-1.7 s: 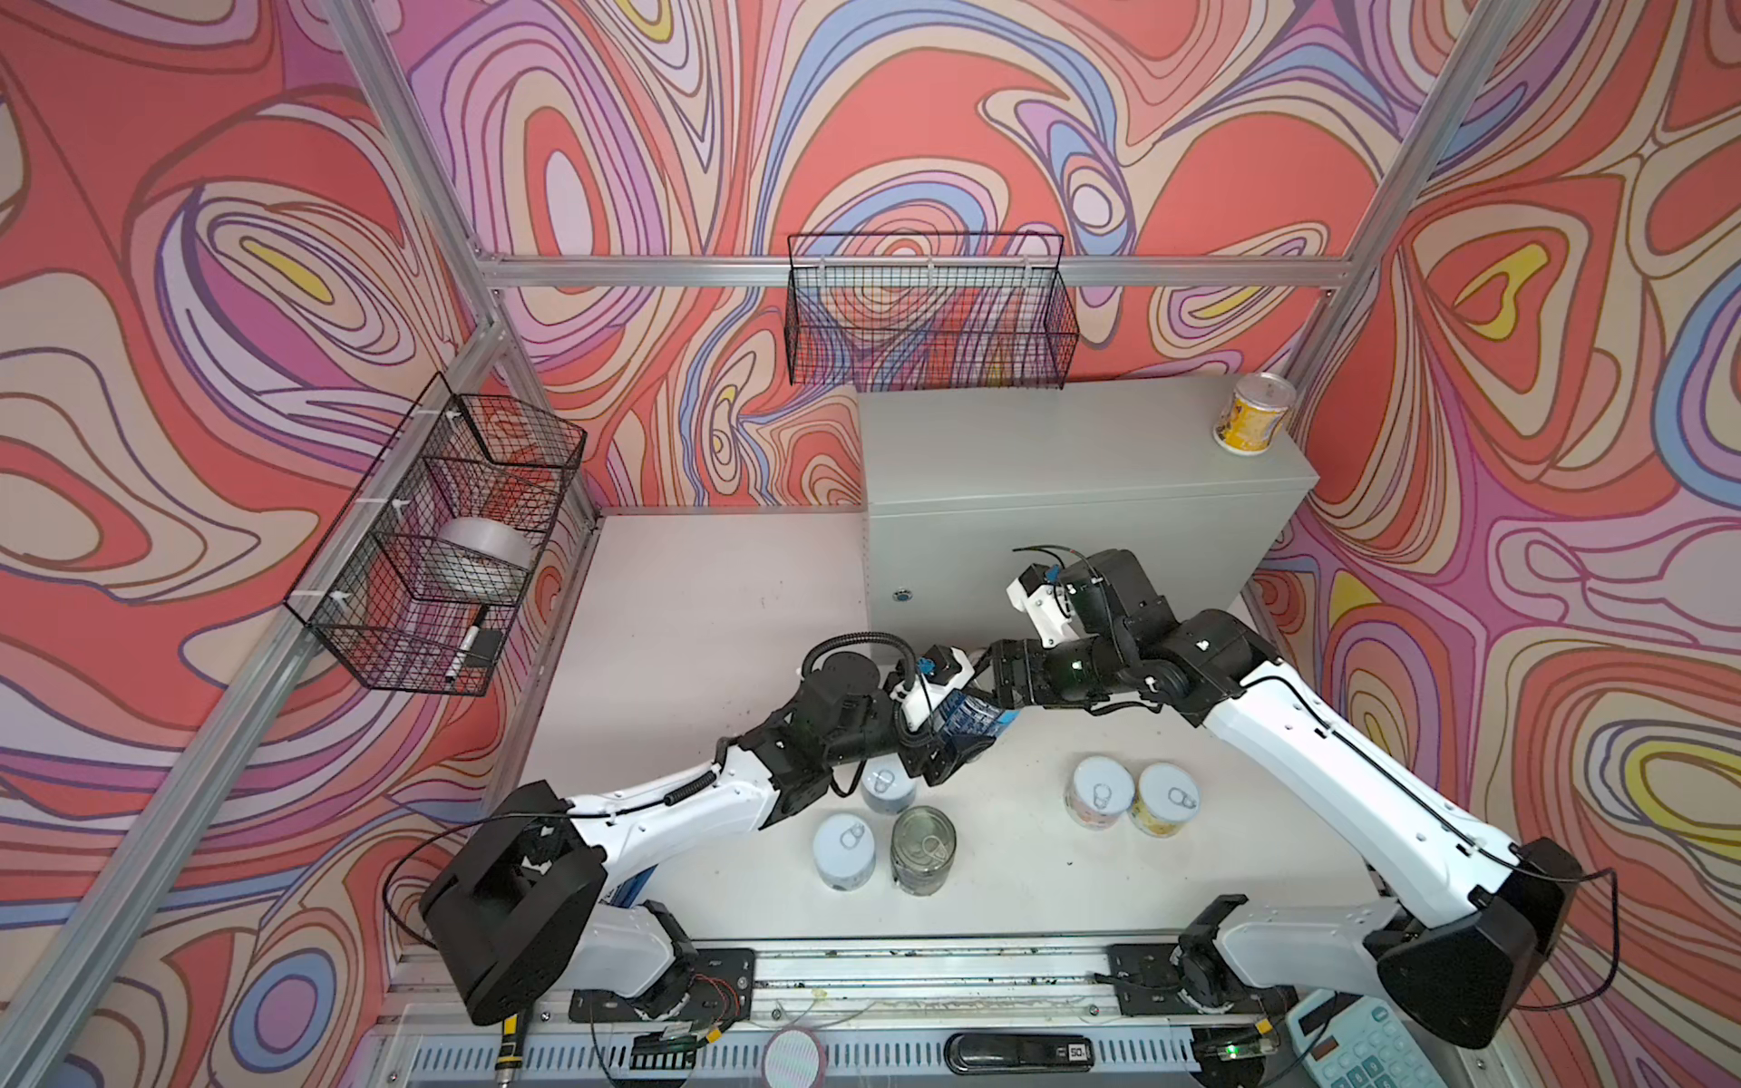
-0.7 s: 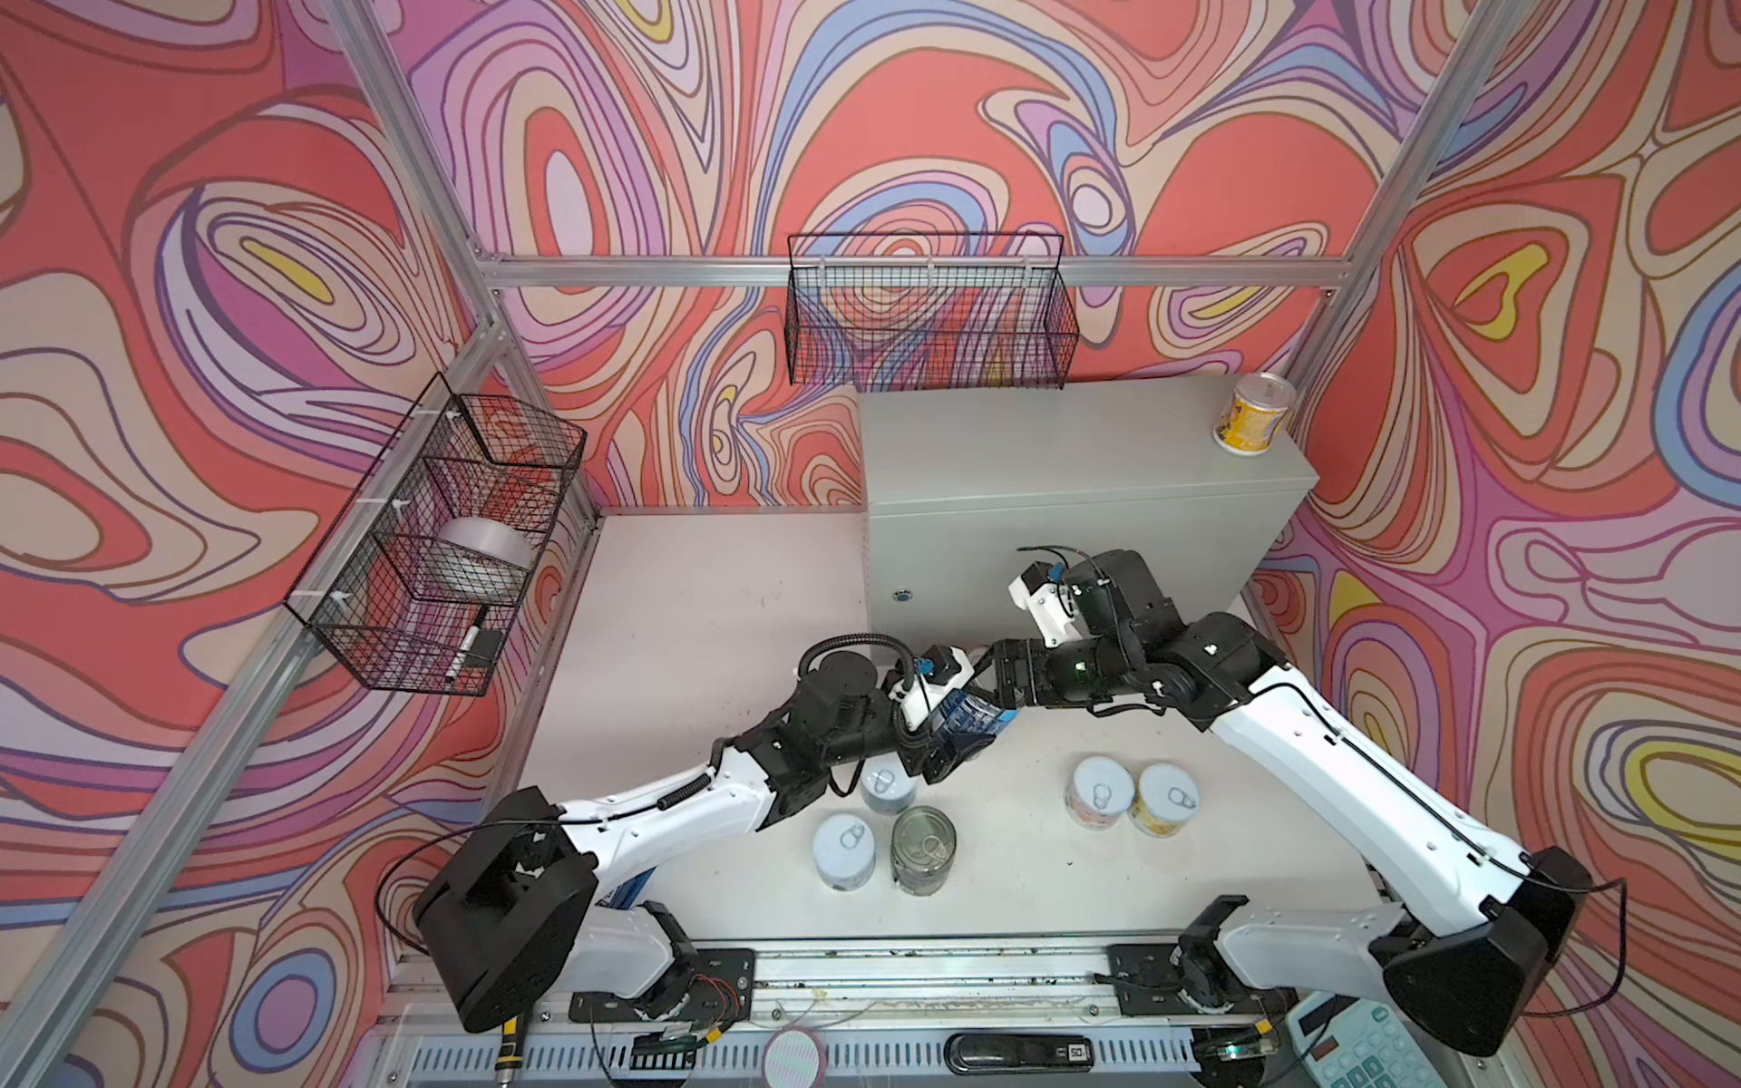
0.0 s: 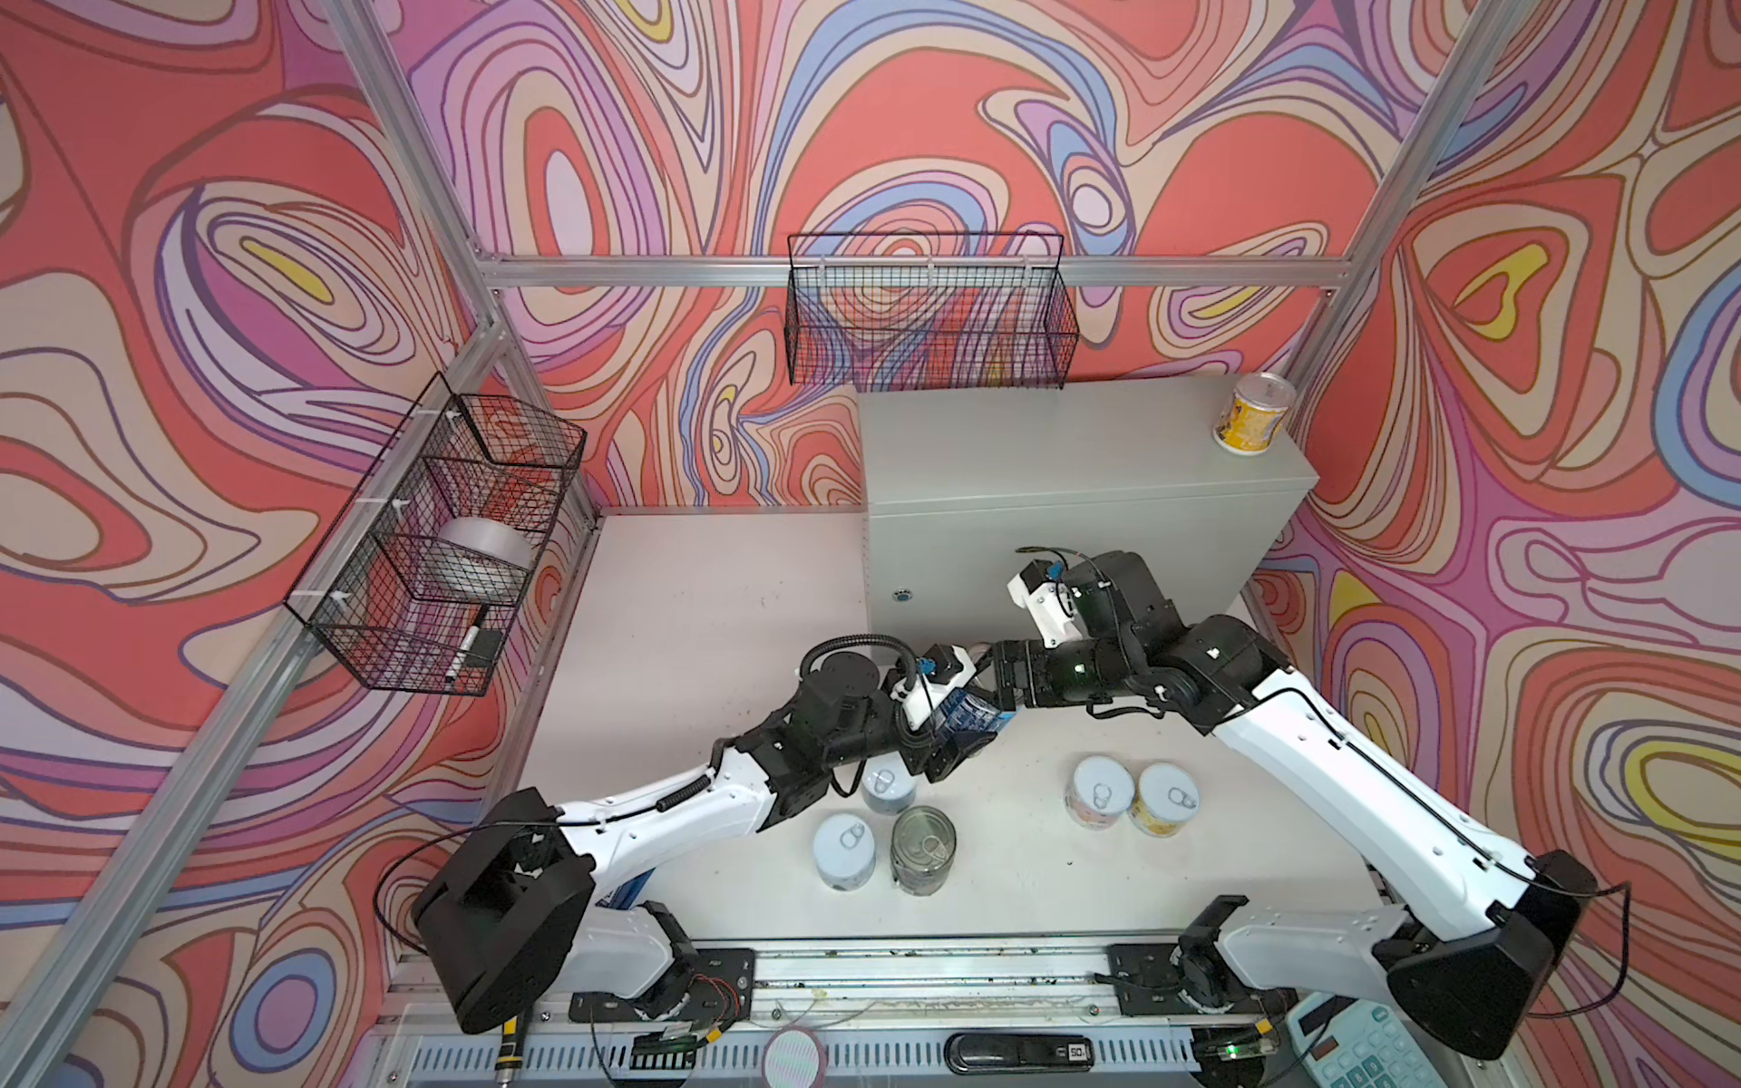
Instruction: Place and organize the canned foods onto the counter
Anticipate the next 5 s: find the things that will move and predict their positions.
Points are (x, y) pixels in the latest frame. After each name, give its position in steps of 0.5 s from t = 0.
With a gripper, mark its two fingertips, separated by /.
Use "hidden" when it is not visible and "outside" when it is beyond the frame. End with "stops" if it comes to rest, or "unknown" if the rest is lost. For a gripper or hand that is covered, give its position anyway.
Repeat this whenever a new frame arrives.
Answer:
blue-labelled soup can: (971, 715) (969, 717) (966, 698) (963, 665) (965, 607) (970, 526) (963, 481) (950, 458) (954, 429) (942, 407) (932, 400)
robot's left gripper: (960, 678)/(992, 735) (944, 704)/(976, 758) (935, 696)/(970, 750) (925, 677)/(967, 726) (938, 589)/(991, 633) (930, 526)/(992, 566) (909, 471)/(974, 506) (902, 456)/(966, 488) (912, 422)/(974, 451) (902, 404)/(963, 429) (893, 391)/(951, 413)
robot's right gripper: (967, 681)/(1020, 678) (980, 653)/(1040, 647) (1011, 662)/(1075, 654) (1060, 717)/(1126, 713) (1067, 720)/(1132, 720) (1064, 714)/(1127, 714) (1066, 734)/(1115, 711) stops

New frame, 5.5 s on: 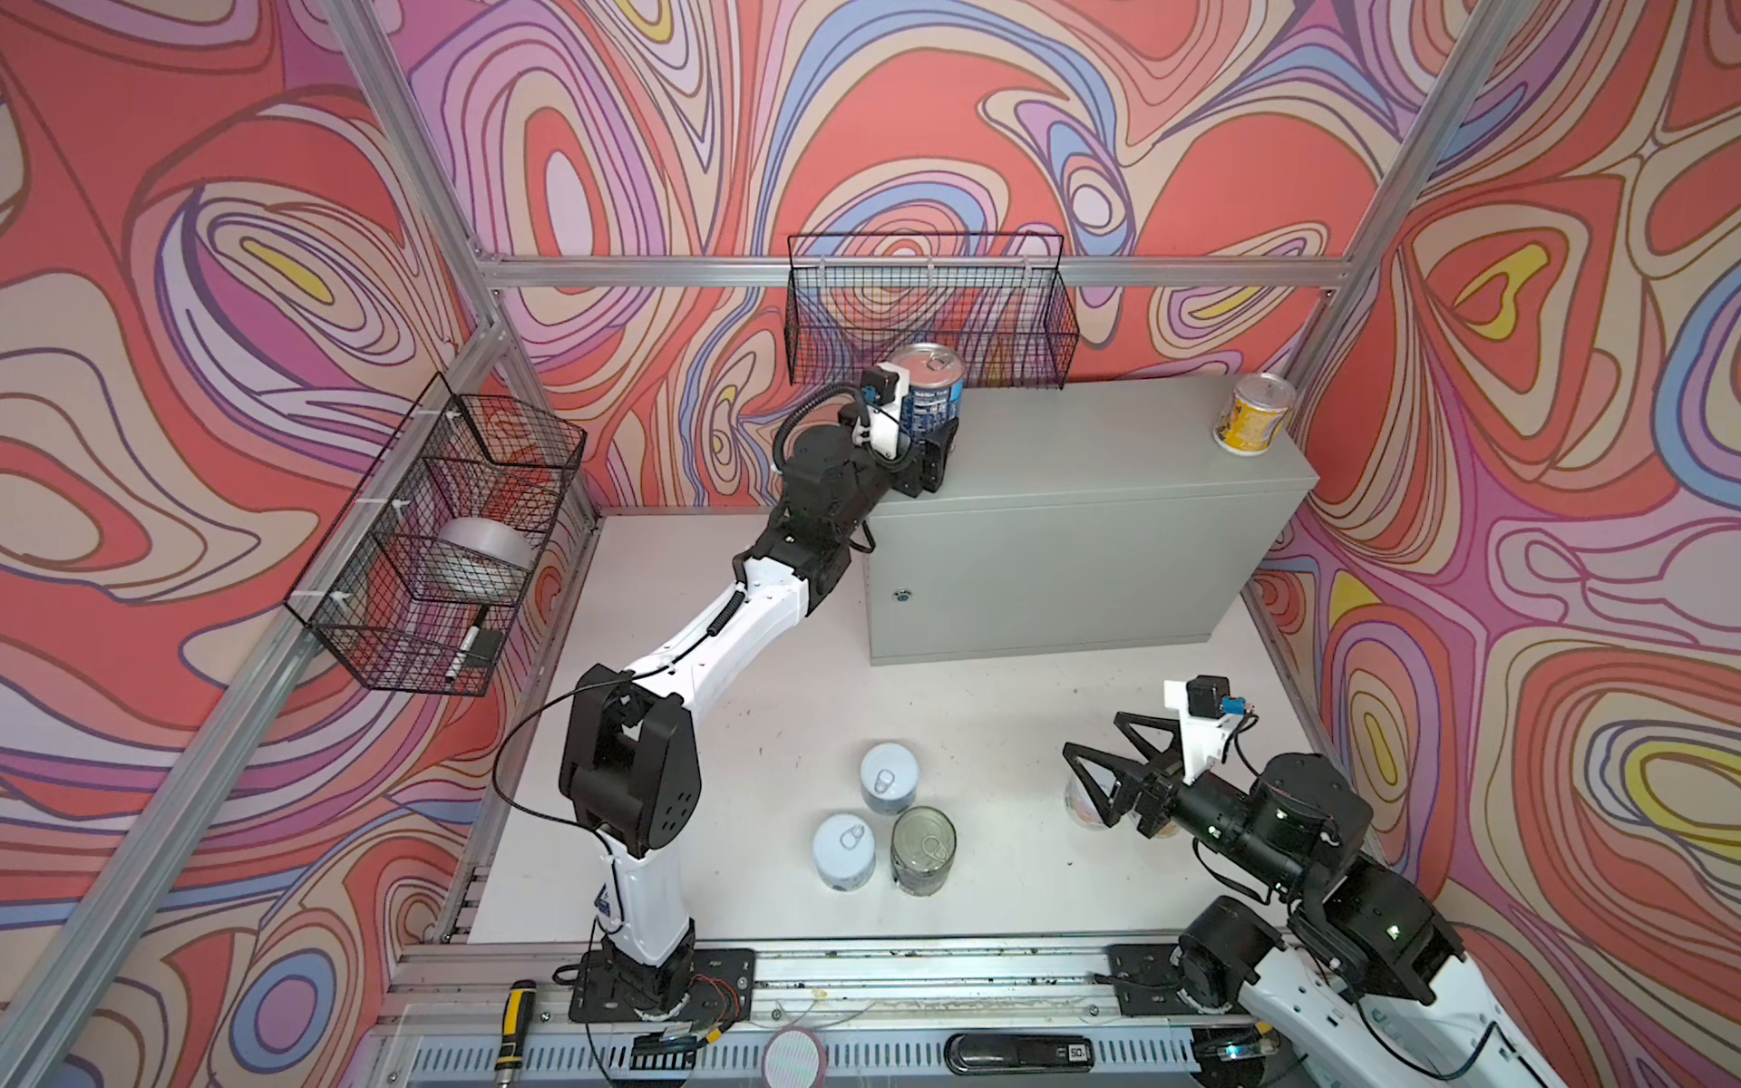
robot's left gripper: (899, 399)/(957, 423) (880, 407)/(948, 438) (840, 434)/(914, 462) (793, 555)/(874, 587) (737, 649)/(815, 663) (740, 686)/(814, 704) stops
robot's right gripper: (1065, 747)/(1115, 719) (1065, 749)/(1113, 720) (1065, 745)/(1114, 718) (1017, 725)/(1069, 709) (993, 728)/(1046, 725) (930, 755)/(990, 743) (905, 809)/(970, 786) (896, 833)/(966, 803) (885, 844)/(955, 810) (888, 849)/(951, 816) (897, 856)/(956, 823)

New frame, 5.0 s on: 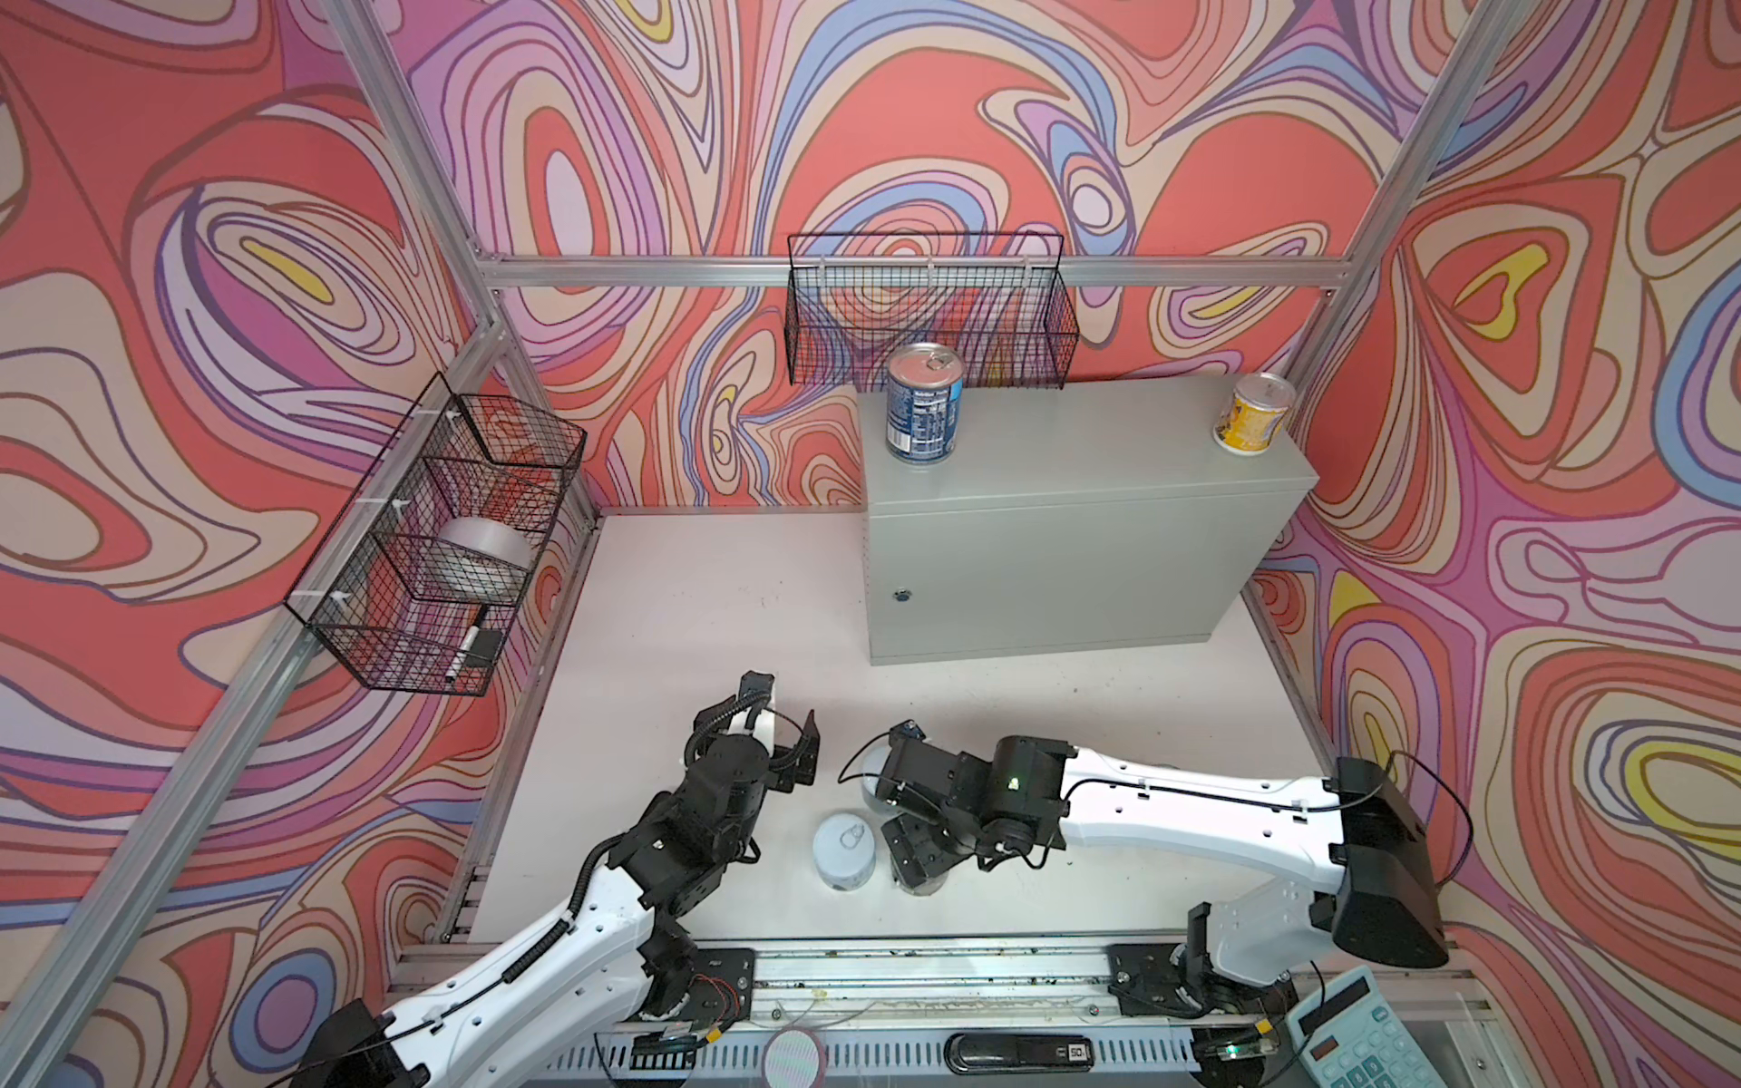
dark navy can: (922, 849) (922, 849) (922, 849) (922, 849) (929, 841) (937, 831) (960, 788) (973, 747) stops
robot's right gripper: (896, 855)/(955, 822) (899, 856)/(958, 820) (891, 859)/(951, 823) (898, 857)/(951, 826) (900, 854)/(954, 825) (910, 845)/(965, 821) (944, 776)/(1000, 767) (949, 728)/(1007, 716) stops

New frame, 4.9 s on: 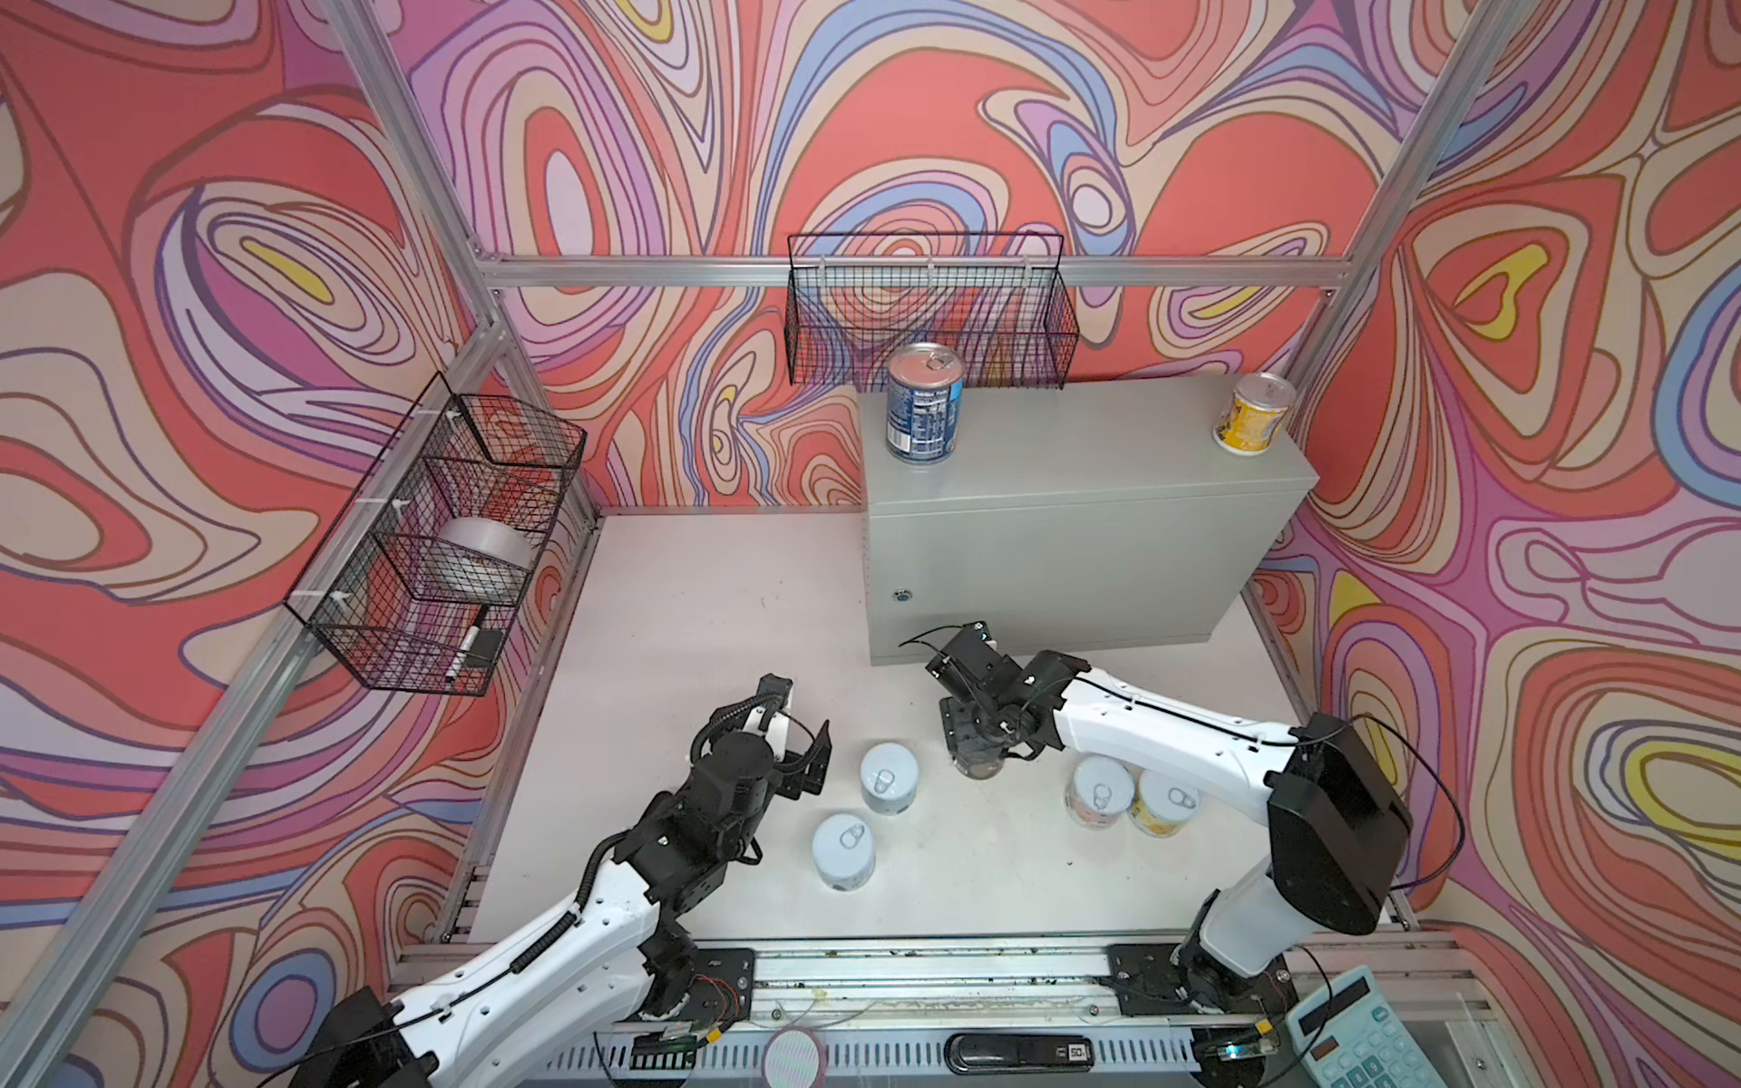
dark navy can: (974, 737) (972, 720) (954, 689) (941, 669) (944, 675) (949, 679) stops
robot's left gripper: (755, 701)/(825, 724) (817, 695)/(877, 732) (848, 696)/(905, 735) (889, 675)/(935, 711) (913, 662)/(955, 701) (932, 656)/(972, 700) (943, 655)/(979, 698) (947, 654)/(982, 697) stops
robot's right gripper: (955, 724)/(1008, 714) (952, 711)/(1005, 701) (937, 673)/(989, 661) (926, 654)/(977, 638) (932, 654)/(981, 642) (944, 653)/(990, 647) (949, 649)/(994, 647) (948, 649)/(991, 648) (951, 647)/(995, 643) stops

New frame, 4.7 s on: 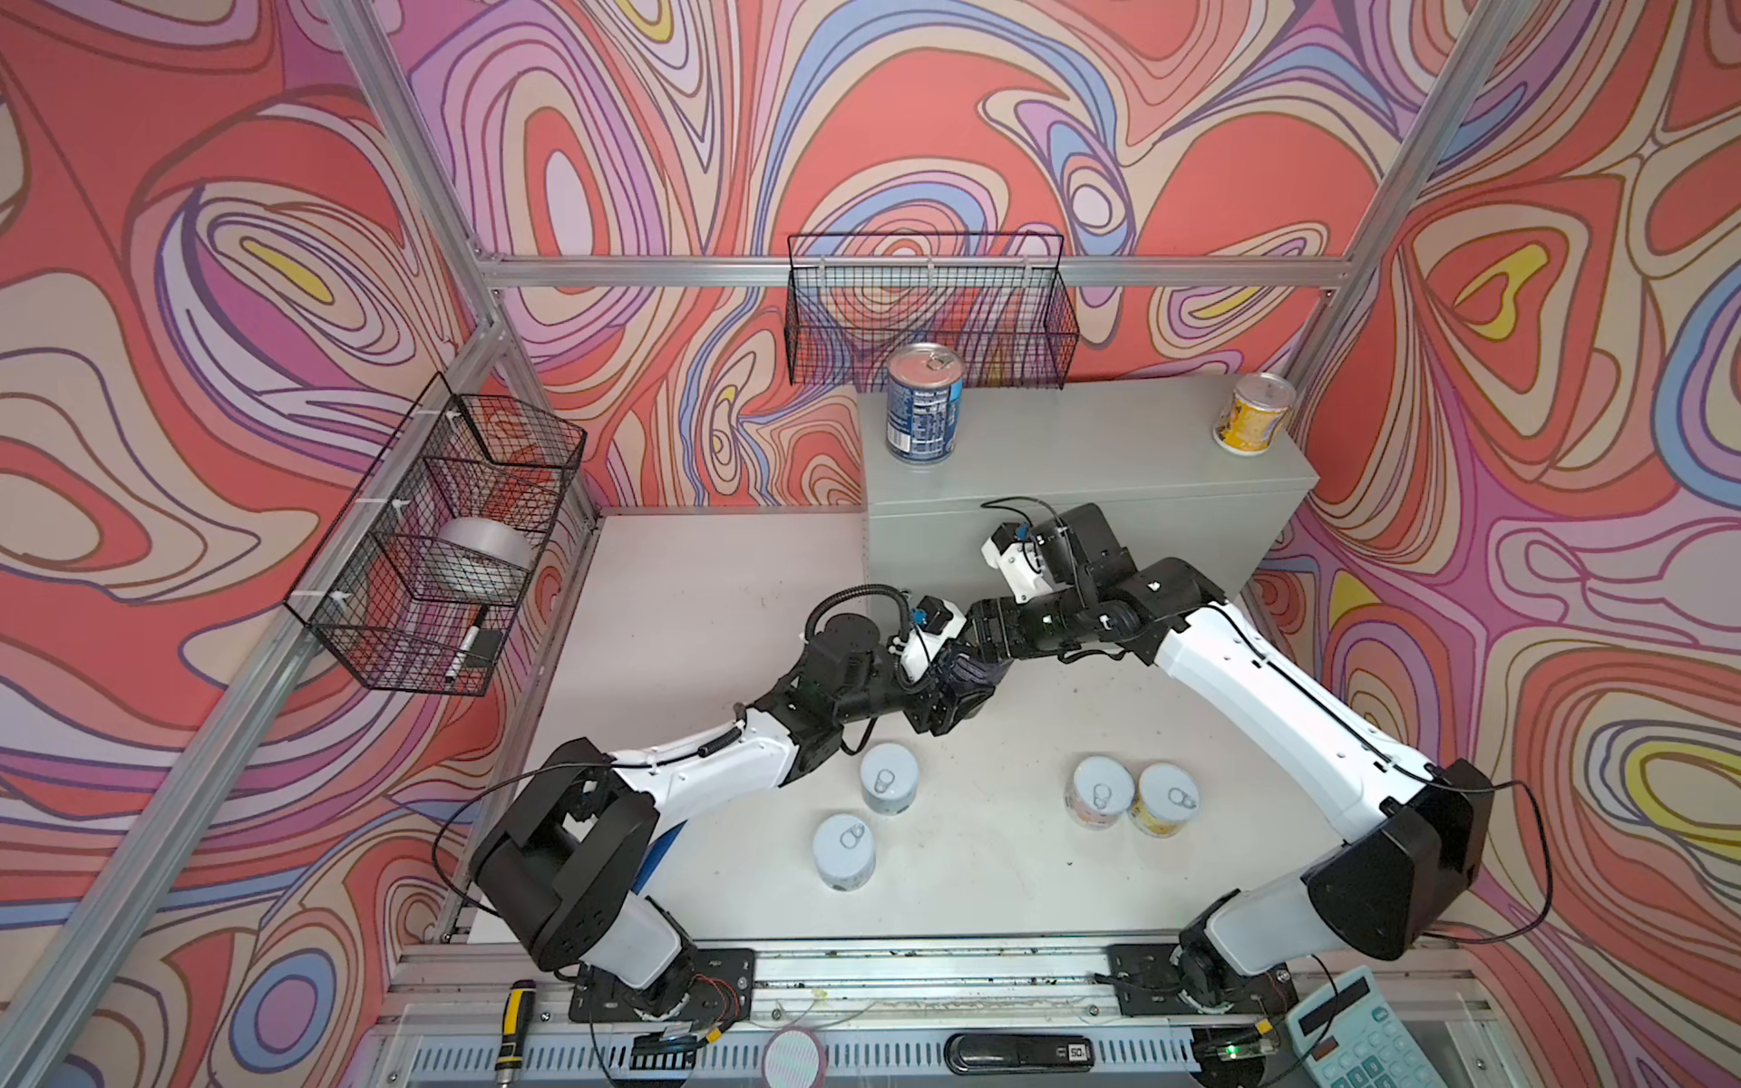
dark navy can: (960, 675) (958, 675) (955, 673) (951, 667) (952, 650) (960, 619) (976, 574) (1007, 527) (1026, 484) (1036, 456) (1045, 431)
robot's left gripper: (961, 650)/(991, 689) (951, 656)/(983, 691) (941, 662)/(974, 696) (931, 665)/(966, 697) (930, 646)/(968, 676) (934, 621)/(975, 648) (953, 574)/(996, 600) (990, 529)/(1033, 556) (1004, 490)/(1050, 516) (1022, 445)/(1070, 472) (1024, 415)/(1075, 442)
robot's right gripper: (954, 642)/(999, 637) (955, 640)/(1006, 633) (977, 634)/(1034, 626) (1015, 656)/(1078, 649) (1032, 663)/(1093, 658) (1042, 681)/(1103, 678) (1067, 706)/(1131, 709) (1054, 726)/(1108, 719) (1051, 733)/(1103, 725) (1056, 743)/(1107, 738) (1057, 751)/(1108, 748)

